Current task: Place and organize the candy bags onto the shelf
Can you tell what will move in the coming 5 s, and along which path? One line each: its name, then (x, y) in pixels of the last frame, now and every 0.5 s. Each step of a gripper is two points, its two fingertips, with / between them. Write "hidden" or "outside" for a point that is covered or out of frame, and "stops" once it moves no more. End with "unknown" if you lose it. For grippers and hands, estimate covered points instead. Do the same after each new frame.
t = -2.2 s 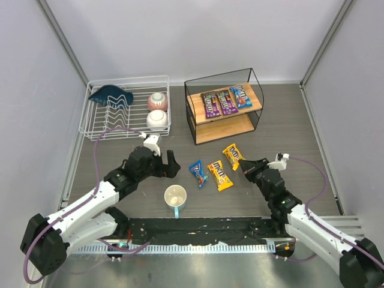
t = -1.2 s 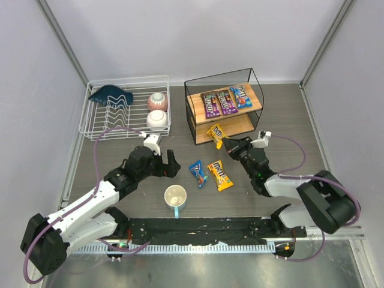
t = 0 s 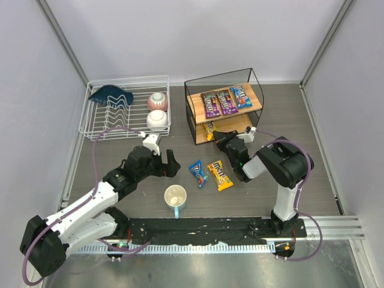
robot's right gripper: (214, 132)/(214, 132) (213, 133)/(213, 133) (213, 134)/(213, 134) (212, 135)/(212, 135) (211, 134)/(211, 134) (209, 131)/(212, 135) (212, 133)/(215, 139) (225, 143)/(229, 150) (238, 154)/(248, 167) (233, 172)/(245, 184) (220, 180)/(232, 191)

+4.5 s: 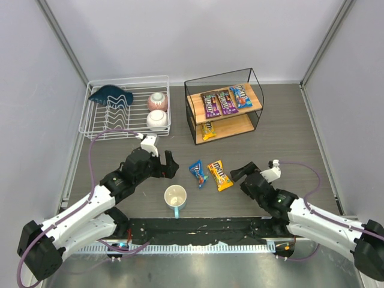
yellow M&M's bag: (220, 175) (220, 175) (219, 175) (219, 175) (220, 175) (227, 168) (235, 154) (230, 142) (227, 136) (224, 131) (222, 128)
robot's right gripper: (232, 173)/(244, 184) (220, 180)/(231, 191) (222, 177)/(229, 189) (222, 177)/(227, 186) (227, 184)/(227, 184) (232, 175)/(232, 175) (241, 161)/(241, 161) (232, 147)/(232, 147) (229, 138)/(229, 138) (226, 135)/(226, 135) (225, 131)/(225, 131)

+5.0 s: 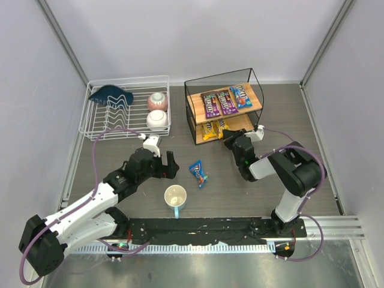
robot's right gripper: (225, 130)/(225, 130) (227, 131)/(227, 131) (226, 129)/(226, 129) (225, 129)/(225, 129) (225, 130)/(225, 130) (223, 128)/(225, 131) (223, 125)/(228, 134) (225, 137)/(230, 145) (211, 163)/(220, 169) (204, 176)/(214, 180) (201, 174)/(210, 178)

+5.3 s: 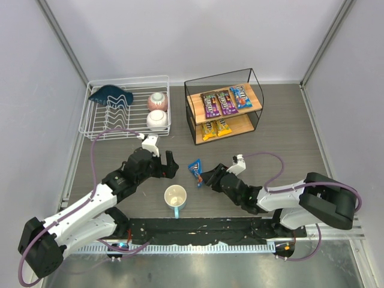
blue M&M's bag: (197, 173) (198, 173) (212, 178) (215, 181) (215, 181) (215, 181) (216, 181) (219, 182) (221, 183) stops
robot's right gripper: (201, 174)/(208, 177) (204, 177)/(204, 177) (220, 182)/(221, 183) (227, 178)/(230, 180) (214, 172)/(214, 172) (208, 169)/(208, 169) (211, 175)/(211, 175) (212, 176)/(212, 176) (215, 171)/(215, 171) (223, 175)/(223, 175) (223, 178)/(223, 178)

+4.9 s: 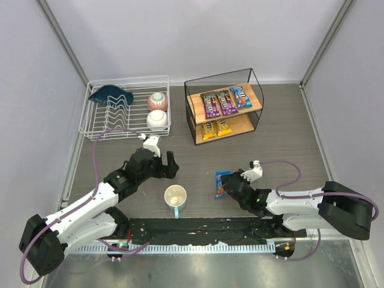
blue M&M's bag: (223, 184) (223, 185) (221, 187) (216, 189) (215, 191) (214, 192) (214, 192) (214, 192) (215, 193) stops
robot's right gripper: (223, 177)/(223, 177) (223, 178)/(223, 178) (222, 179)/(222, 179) (209, 182)/(209, 182) (203, 172)/(206, 171) (206, 170)/(210, 171) (207, 178)/(210, 180) (211, 181)/(214, 183) (209, 182)/(213, 184) (211, 182)/(216, 184) (211, 177)/(216, 178)

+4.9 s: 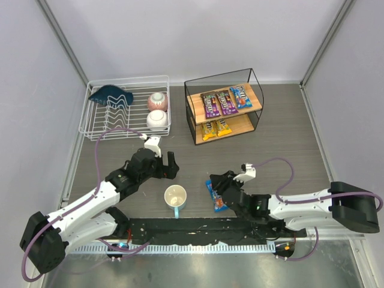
blue M&M's bag: (217, 194) (216, 194) (217, 194) (220, 194) (220, 191) (211, 187) (207, 187) (206, 189) (205, 190) stops
robot's right gripper: (211, 175)/(216, 177) (205, 185)/(210, 187) (210, 187)/(214, 189) (213, 185)/(217, 189) (210, 184)/(217, 187) (199, 182)/(204, 184) (193, 187)/(199, 187) (198, 184)/(206, 181) (202, 186)/(208, 185) (203, 175)/(203, 175) (197, 183)/(197, 183)

